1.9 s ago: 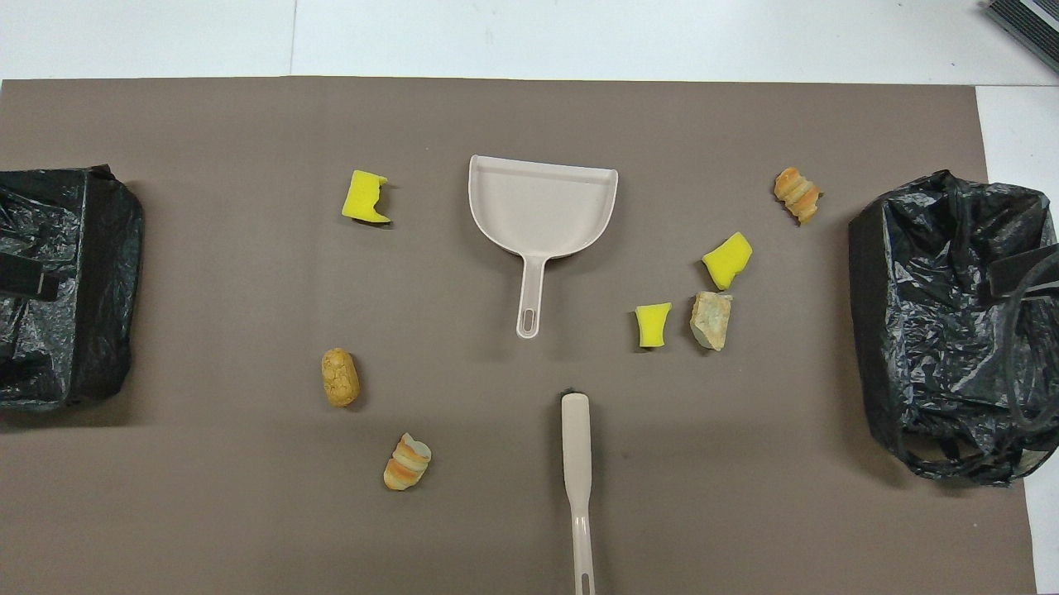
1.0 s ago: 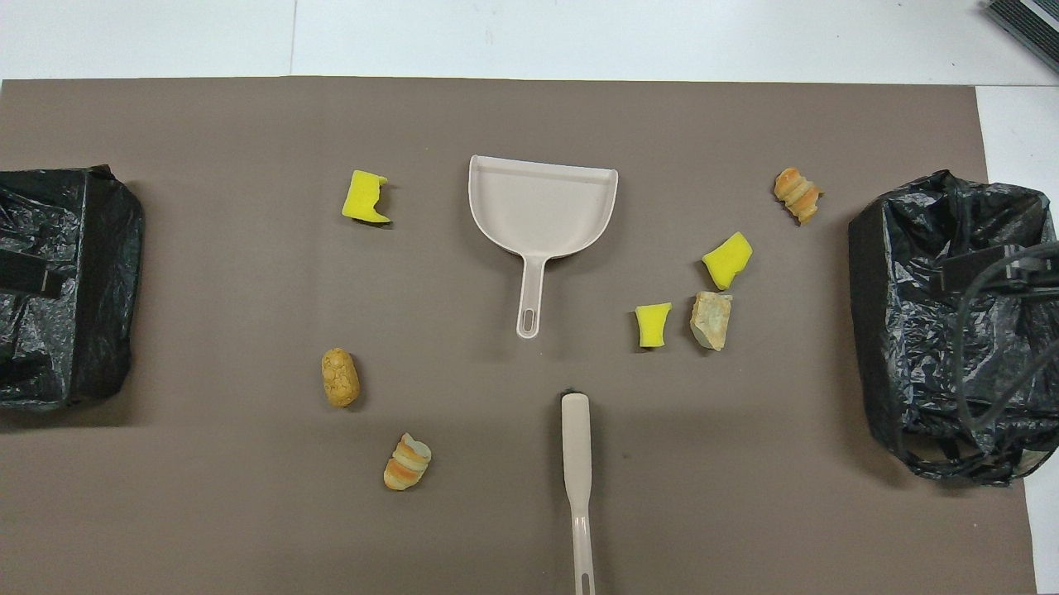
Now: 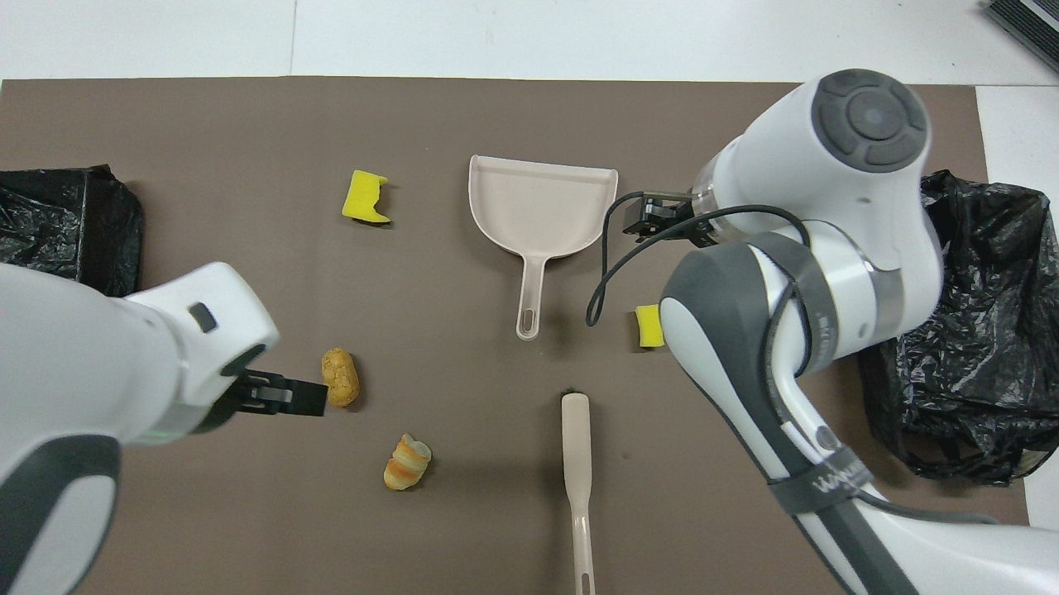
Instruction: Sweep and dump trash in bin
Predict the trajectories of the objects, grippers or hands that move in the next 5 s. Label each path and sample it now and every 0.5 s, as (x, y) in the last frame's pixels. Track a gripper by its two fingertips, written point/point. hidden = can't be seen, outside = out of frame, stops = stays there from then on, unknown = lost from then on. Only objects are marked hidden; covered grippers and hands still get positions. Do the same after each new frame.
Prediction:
beige dustpan: (541, 225) (541, 225) (541, 225) (541, 225) (534, 223) (549, 203) (594, 175) (620, 183) (614, 218) (590, 270) (566, 332)
beige hand brush: (577, 494) (577, 494) (577, 494) (577, 494) (577, 494) (577, 494) (573, 494) (529, 442) (440, 337) (345, 234) (272, 168)
robot's left gripper: (300, 391)/(213, 381) (440, 457)/(361, 448) (520, 487)/(448, 480) (557, 495)/(490, 490) (590, 528)/(523, 520) (595, 536)/(532, 528) (584, 531)/(550, 527) (565, 496)/(548, 494) (456, 376)/(439, 373) (324, 251)/(308, 245) (231, 181)/(218, 169)
robot's right gripper: (713, 245)/(642, 234) (642, 254)/(577, 245) (578, 296)/(516, 290) (567, 296)/(512, 291) (547, 303)/(516, 302) (548, 299)/(527, 299) (644, 246)/(623, 251) (708, 239)/(688, 250) (711, 264)/(698, 281) (686, 294)/(679, 315) (655, 351)/(651, 374)

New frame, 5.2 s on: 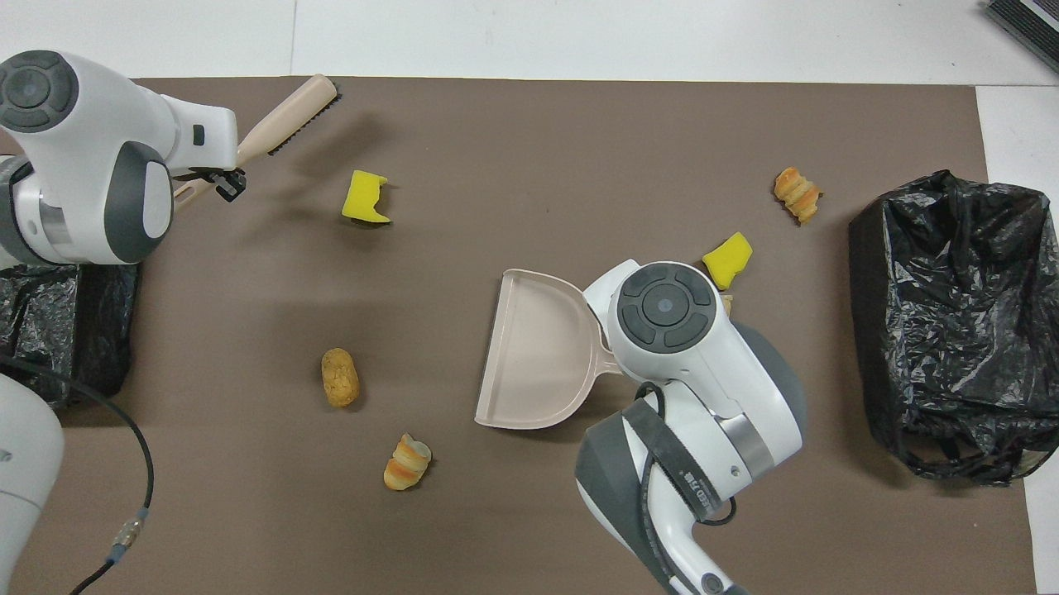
beige dustpan: (558, 352) (559, 354) (559, 357) (555, 362) (554, 364) (552, 372) (545, 394) stops
beige hand brush: (248, 147) (308, 183) (303, 257) (330, 326) (319, 370) (292, 407) (297, 435) (320, 412) (342, 386) (384, 386) (456, 428)
yellow sponge piece: (366, 197) (366, 197) (383, 257) (417, 318) (435, 334) (435, 334) (435, 334) (435, 334) (436, 334) (451, 335) (514, 353)
brown oval nugget: (339, 377) (339, 377) (339, 377) (339, 377) (339, 377) (339, 377) (339, 377) (351, 371) (377, 362) (420, 364) (482, 388)
robot's left gripper: (235, 171)/(223, 158) (292, 201)/(283, 188) (280, 272)/(272, 259) (341, 357)/(330, 345) (310, 400)/(292, 394) (290, 450)/(270, 454) (310, 463)/(291, 470) (333, 437)/(315, 441) (345, 410)/(328, 409) (383, 410)/(366, 407) (469, 458)/(452, 455)
robot's right gripper: (654, 357)/(651, 379) (654, 357)/(652, 379) (657, 362)/(654, 384) (652, 367)/(650, 389) (652, 367)/(650, 389) (650, 367)/(649, 389) (642, 382)/(642, 405) stops

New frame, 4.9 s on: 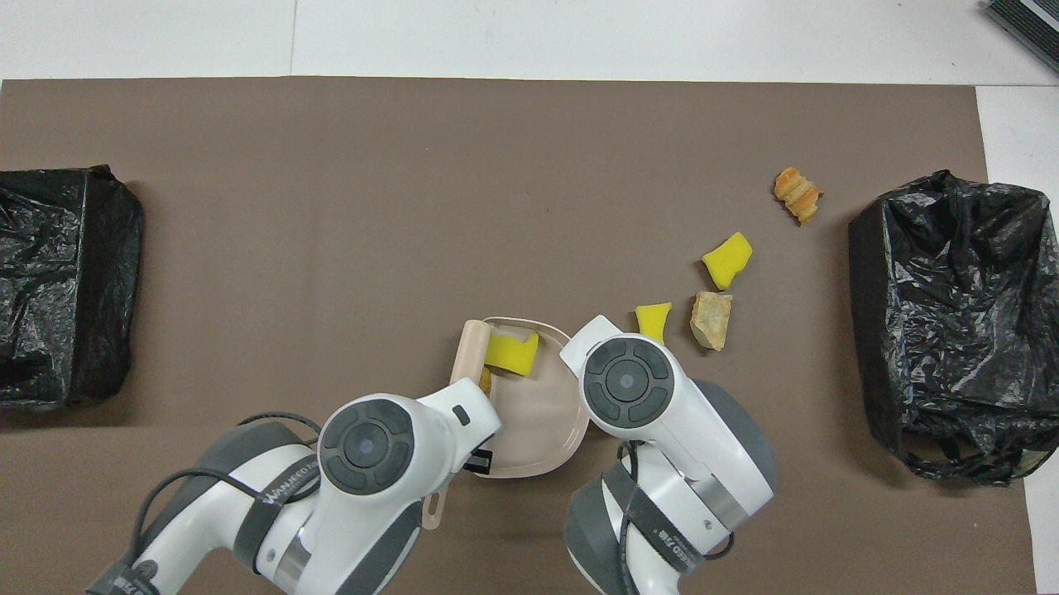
beige dustpan: (544, 398) (544, 400) (543, 412) (538, 433) (538, 433) (538, 433) (544, 426) (557, 419) (603, 399) (714, 341) (870, 307)
beige hand brush: (453, 425) (450, 458) (394, 503) (382, 519) (417, 478) (453, 451) (487, 462) (448, 432) (398, 395) (390, 393) (449, 435)
yellow sponge piece: (511, 352) (528, 362) (523, 372) (518, 391) (519, 392) (533, 399) (559, 417) (573, 418) (618, 394) (727, 338) (881, 310)
brown oval nugget: (480, 385) (494, 408) (492, 422) (490, 445) (491, 446) (503, 449) (524, 467) (532, 474) (573, 454) (678, 397) (824, 364)
striped croissant piece: hidden hidden hidden (414, 455) (445, 431) (480, 416) (516, 427) (532, 429) (574, 407) (679, 351) (827, 317)
robot's left gripper: (459, 453)/(441, 449) (454, 483)/(434, 481) (401, 544)/(380, 549) (410, 559)/(393, 568) (443, 516)/(428, 526) (468, 469)/(451, 473) (514, 492)/(496, 494) (465, 457)/(447, 461) (407, 417)/(389, 421) (398, 414)/(380, 418) (461, 461)/(443, 464)
robot's right gripper: (643, 389)/(643, 412) (645, 390)/(645, 412) (640, 393)/(642, 415) (637, 412)/(640, 434) (638, 413)/(641, 435) (639, 414)/(641, 436) (649, 411)/(651, 433) (656, 408)/(658, 430) (709, 383)/(712, 406) (832, 324)/(834, 348) (1010, 313)/(1008, 338)

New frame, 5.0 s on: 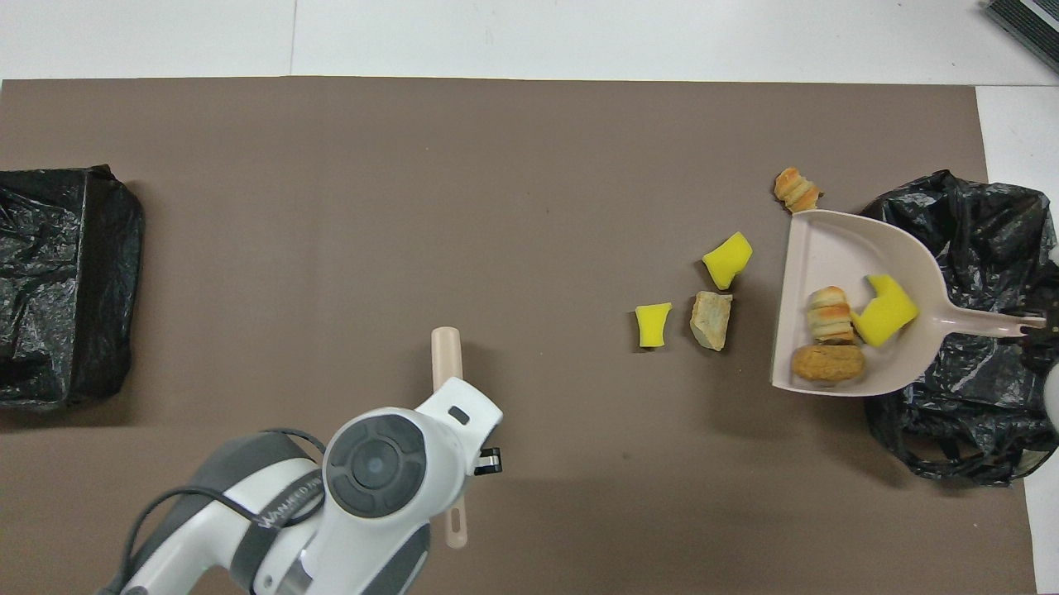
beige dustpan: (874, 306) (1033, 311) (1049, 316) (1053, 324) (1051, 331) (986, 275) (867, 233) (702, 227) (599, 242) (520, 271) (496, 279)
beige hand brush: (450, 436) (526, 522) stops
yellow sponge piece: (885, 309) (1041, 314) (1041, 320) (959, 312) (958, 309) hidden (958, 309) hidden (958, 309) stops
brown oval nugget: (827, 364) (993, 372) (991, 377) (977, 380) (986, 385) stops
striped croissant piece: (831, 316) (988, 321) (994, 330) (930, 332) (925, 331) hidden (925, 331) hidden (925, 331) stops
robot's left gripper: (464, 464)/(446, 466) (543, 553)/(525, 556) (538, 563)/(521, 566) (536, 558)/(519, 561) (530, 546)/(479, 552) (496, 496)/(429, 502) (399, 392)/(326, 392) (279, 308)/(195, 302) (176, 237)/(79, 240) (138, 234)/(41, 234) (123, 243)/(26, 238)
robot's right gripper: (1016, 313)/(1014, 338) outside outside outside outside outside (982, 305)/(962, 324) (761, 326)/(737, 334) (602, 348)/(580, 351) (513, 369)/(492, 370) (538, 375)/(485, 378)

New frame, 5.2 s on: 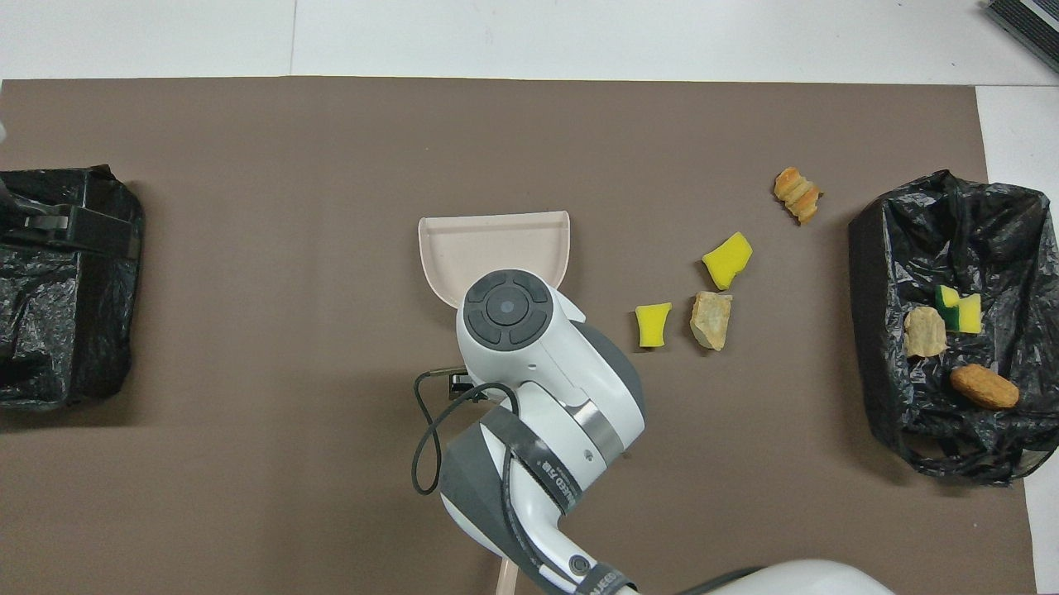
beige dustpan: (496, 279) (496, 279) (496, 279) (496, 279) (496, 279) (496, 279) (496, 279) (488, 274) (474, 264) (491, 296) (504, 341)
beige hand brush: (520, 522) (520, 522) (520, 522) (520, 522) (540, 507) (615, 466) (717, 389) (788, 314) (840, 250) (839, 241) (780, 261)
striped croissant piece: (798, 193) (798, 193) (798, 193) (798, 193) (798, 193) (798, 193) (798, 193) (798, 193) (798, 193) (792, 189) (746, 205)
robot's left gripper: (125, 246)/(29, 241) (130, 248)/(33, 241) (166, 240)/(73, 231) (324, 248)/(245, 241) (454, 306)/(386, 305) (508, 321)/(445, 323) (524, 344)/(464, 346) (501, 349)/(480, 350) (456, 339)/(436, 334) (437, 355)/(422, 341) (437, 394)/(426, 376)
robot's right gripper: (544, 392)/(479, 396) (542, 510)/(475, 511) (552, 580)/(488, 567) (539, 592)/(489, 576) (522, 564)/(505, 558) (611, 514)/(593, 510) (736, 429)/(717, 428) (835, 325)/(816, 329) (870, 273)/(851, 279) (862, 270)/(844, 276) (804, 292)/(787, 297)

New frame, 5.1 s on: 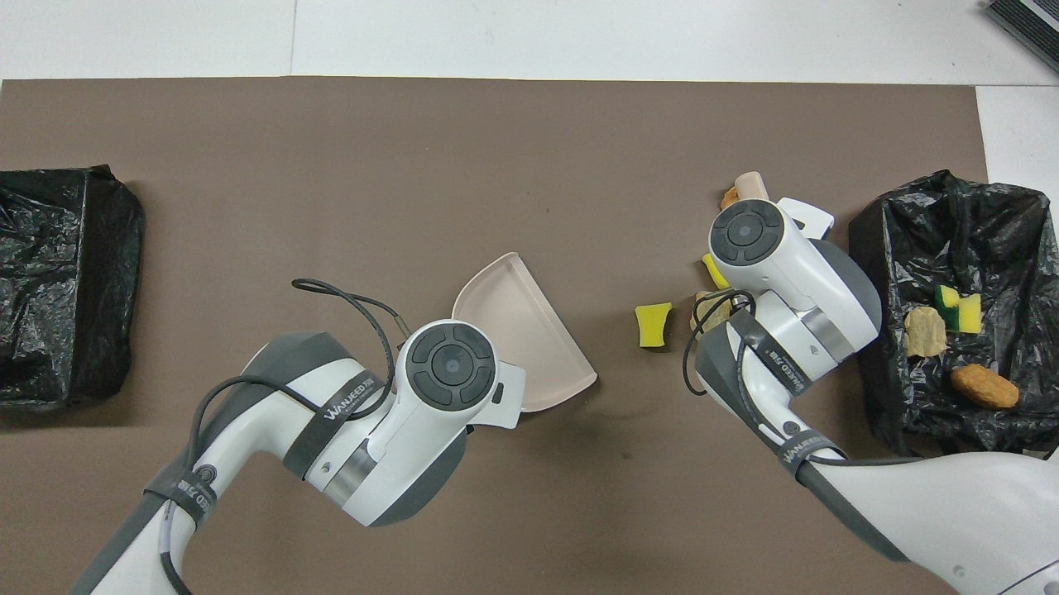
beige dustpan: (506, 349) (505, 357) (505, 359) (499, 356) (477, 343) (467, 336) (436, 322) (428, 322) (436, 339) (440, 359) (440, 364)
beige hand brush: (768, 264) (713, 313) (644, 336) (585, 357) (576, 367) (642, 361) (651, 371) (627, 387) (590, 398) (540, 407) (508, 415)
small yellow sponge piece: (652, 324) (645, 327) (580, 348) (521, 369) (488, 384) (470, 374) (429, 359) (419, 358) (426, 374) (428, 391) (429, 392)
yellow sponge piece: (725, 263) (679, 303) (610, 323) (543, 339) (493, 344) (482, 336) (453, 323) (444, 323) (451, 340) (442, 354) (424, 350)
pale pastry chunk: (712, 319) (679, 348) (616, 372) (559, 385) (531, 369) (529, 363) (547, 343) (556, 336) (542, 336) (498, 345) (463, 357)
striped croissant piece: (736, 208) (689, 247) (618, 268) (551, 284) (507, 283) (501, 275) (480, 263) (474, 266) (482, 285) (475, 304) (458, 309)
robot's left gripper: (437, 398)/(426, 380) (430, 406)/(420, 388) (427, 407)/(418, 388) (423, 405)/(414, 386) (402, 389)/(392, 371) (390, 377)/(382, 357) (332, 344)/(327, 322) (336, 342)/(332, 321) (344, 355)/(342, 334) (347, 375)/(346, 354) (347, 378)/(346, 357)
robot's right gripper: (795, 299)/(777, 304) (718, 356)/(701, 356) (642, 378)/(625, 376) (590, 404)/(573, 406) (591, 421)/(573, 425) (665, 411)/(646, 413) (660, 425)/(641, 425) (640, 437)/(622, 438) (613, 442)/(596, 444) (550, 452)/(533, 457) (534, 460)/(517, 465)

